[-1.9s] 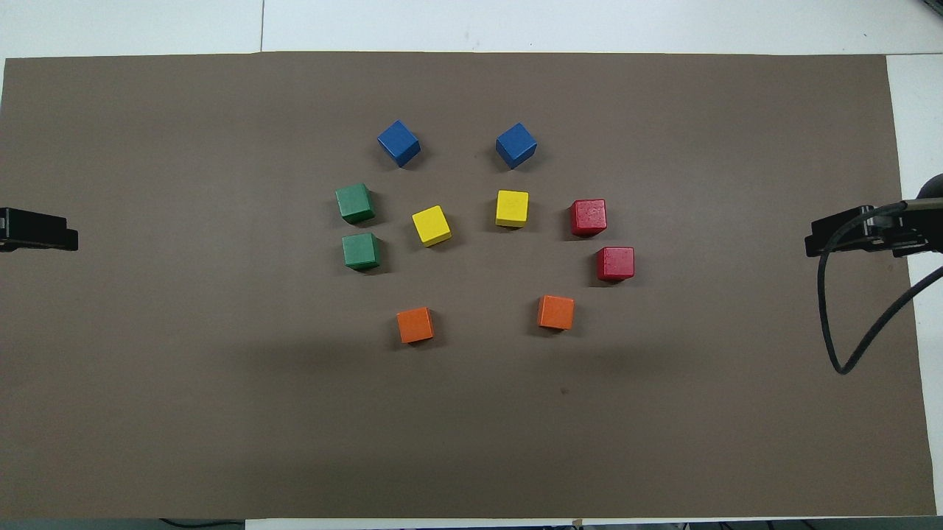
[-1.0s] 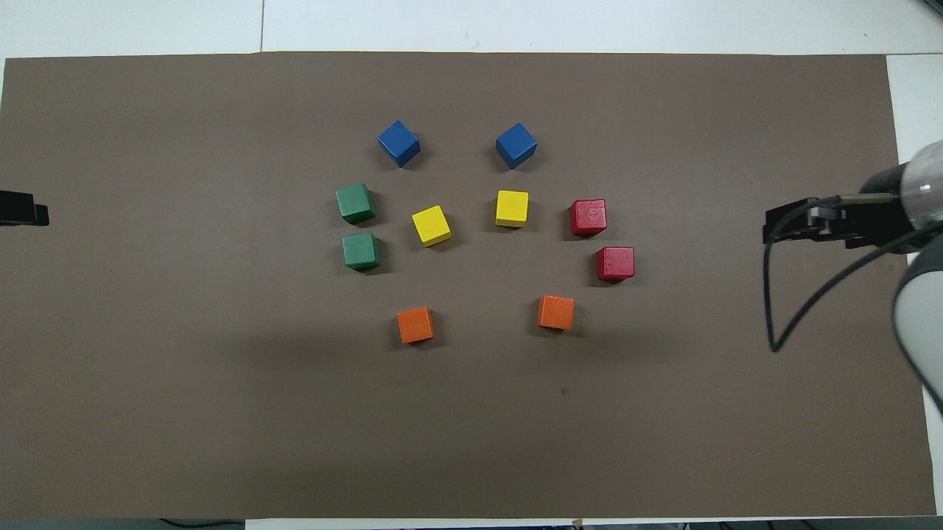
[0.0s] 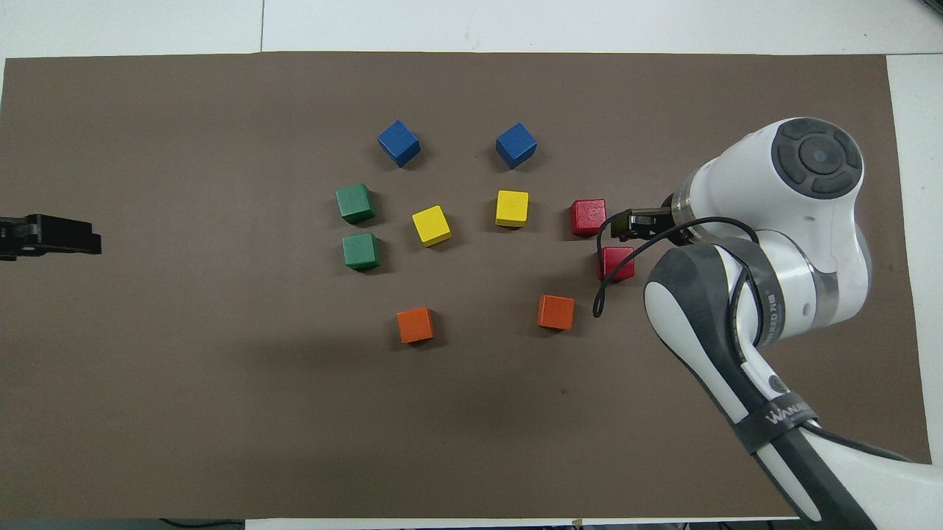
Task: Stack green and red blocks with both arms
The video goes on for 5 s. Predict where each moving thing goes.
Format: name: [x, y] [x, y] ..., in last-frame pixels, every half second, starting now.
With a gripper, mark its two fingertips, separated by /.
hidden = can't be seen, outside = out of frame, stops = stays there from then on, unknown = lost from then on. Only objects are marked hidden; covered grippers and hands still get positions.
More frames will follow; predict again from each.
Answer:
green block: [359, 252] [359, 252] [359, 252] [359, 252] [362, 252] [364, 253] [350, 238] [247, 227] [127, 246] [133, 267] [138, 270]
red block: [616, 264] [616, 264] [616, 264] [616, 264] [664, 237] [732, 217] [737, 224] [734, 231] stops
robot's left gripper: [101, 248]/[23, 255] [319, 258]/[256, 269] [376, 252]/[322, 263] [383, 244]/[333, 257] [388, 243]/[339, 256] [386, 247]/[345, 256] [375, 242]/[347, 247] [266, 221]/[235, 228] [151, 247]/[120, 251] [156, 266]/[126, 270] [159, 271]/[130, 273]
robot's right gripper: [683, 235]/[624, 233] [658, 238]/[602, 238] [644, 246]/[591, 247] [637, 254]/[590, 255] [667, 235]/[635, 237] [772, 200]/[741, 205] [752, 211]/[722, 216] [750, 219]/[720, 224] [752, 223]/[723, 227] [768, 219]/[718, 226] [809, 184]/[745, 189]

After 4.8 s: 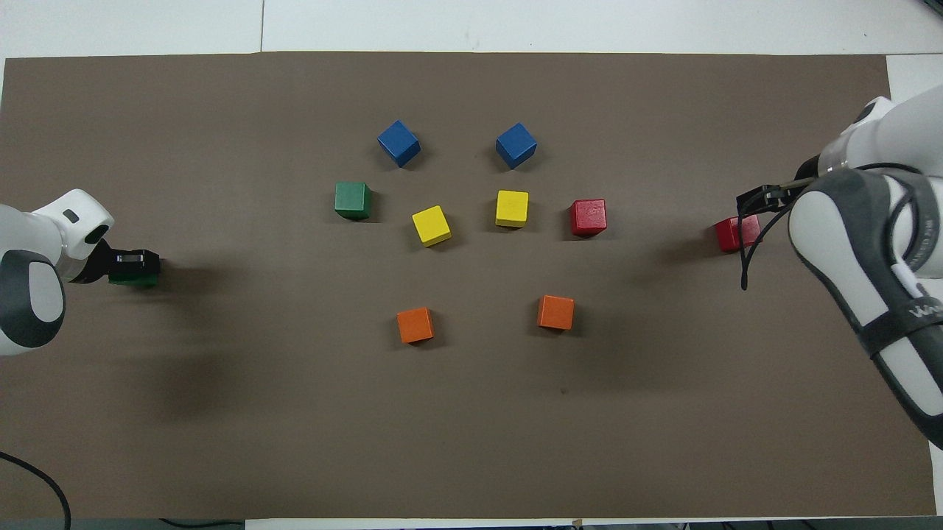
green block: [351, 200] [351, 200] [351, 200] [351, 200] [351, 200] [351, 200] [352, 201] [352, 201] [314, 196] [181, 205] [111, 245]
red block: [588, 216] [588, 216] hidden hidden [588, 216] [588, 216] [588, 216] [622, 209] [712, 194] [783, 199] [764, 214]
robot's left gripper: [158, 270]/[129, 272] [162, 273]/[133, 274] [164, 274]/[135, 274] [158, 243]/[105, 240] [278, 204]/[224, 204] [363, 196]/[312, 197] [379, 201]/[329, 199] [378, 211]/[333, 208] [358, 204]/[329, 202] [189, 223]/[157, 220] [136, 260]/[105, 257]
robot's right gripper: [802, 200]/[745, 208] [715, 180]/[650, 180] [646, 177]/[587, 178] [628, 179]/[571, 179] [621, 190]/[567, 190] [618, 200]/[566, 200] [607, 209]/[560, 207] [627, 206]/[596, 205] [742, 182]/[706, 185] [798, 189]/[764, 194] [783, 206]/[749, 209]

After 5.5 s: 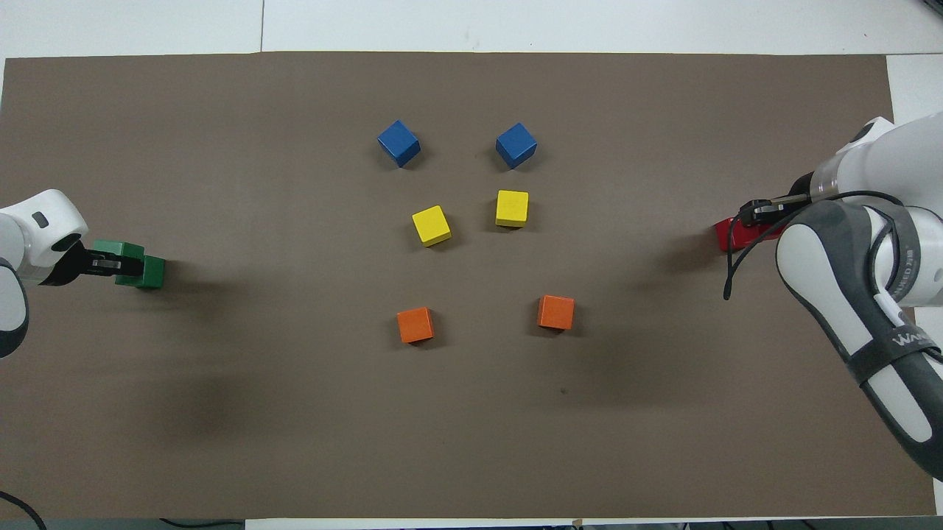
robot's left gripper: [141, 270]/[111, 268] [143, 276]/[113, 274] [149, 278]/[105, 275] [112, 250]/[55, 245] [38, 244]/outside [42, 236]/outside [76, 242]/outside [97, 240]/[20, 247] [97, 238]/[19, 243] [88, 231]/[8, 237] [87, 229]/[8, 235]
robot's right gripper: [779, 216]/[746, 219] [776, 215]/[744, 220] [772, 219]/[740, 224] [770, 220]/[738, 225] [769, 217]/[738, 222] [768, 218]/[736, 223] [768, 218]/[736, 223] [783, 216]/[728, 225] [794, 213]/[738, 221] [856, 220]/[788, 231] [911, 238]/[833, 250]

